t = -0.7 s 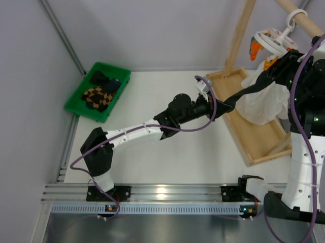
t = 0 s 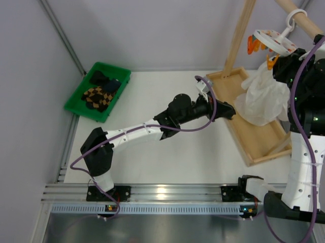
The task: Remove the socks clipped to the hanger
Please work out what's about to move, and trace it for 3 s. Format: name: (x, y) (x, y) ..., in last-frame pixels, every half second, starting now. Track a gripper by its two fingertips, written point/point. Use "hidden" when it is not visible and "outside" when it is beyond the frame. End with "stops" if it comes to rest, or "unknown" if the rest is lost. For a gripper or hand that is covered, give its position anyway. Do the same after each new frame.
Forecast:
black sock: (229, 113) (180, 113) (111, 82) (101, 81) (95, 81) stops
robot's left gripper: (232, 108)/(232, 108) (189, 85)/(189, 85) (124, 60)/(124, 60) (102, 63)/(104, 63) (101, 80)/(113, 71) (118, 83)/(129, 72) (139, 110)/(147, 102)
robot's right gripper: (276, 58)/(277, 59) (273, 63)/(274, 63) (268, 61)/(269, 61) (264, 61)/(265, 61) (250, 68)/(268, 73) (248, 88)/(267, 96) (232, 120)/(249, 126)

